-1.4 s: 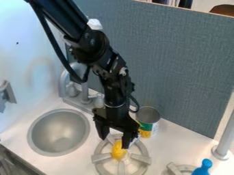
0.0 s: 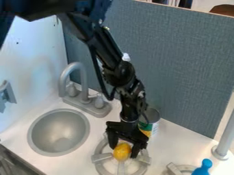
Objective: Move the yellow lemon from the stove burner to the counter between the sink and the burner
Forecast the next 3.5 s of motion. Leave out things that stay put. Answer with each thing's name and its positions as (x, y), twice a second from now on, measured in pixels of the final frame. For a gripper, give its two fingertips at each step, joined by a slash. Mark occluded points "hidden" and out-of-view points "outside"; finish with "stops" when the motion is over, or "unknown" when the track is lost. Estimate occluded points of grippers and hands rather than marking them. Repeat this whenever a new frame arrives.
yellow lemon: (122, 152) (117, 152) (106, 144) (85, 139) (76, 149) (76, 152) (76, 156) (76, 159)
black robot gripper: (113, 148)/(133, 157) (110, 148)/(127, 157) (99, 141)/(116, 148) (79, 137)/(95, 143) (70, 144)/(87, 150) (71, 144)/(89, 149) (71, 143)/(90, 148) (71, 142)/(91, 147)

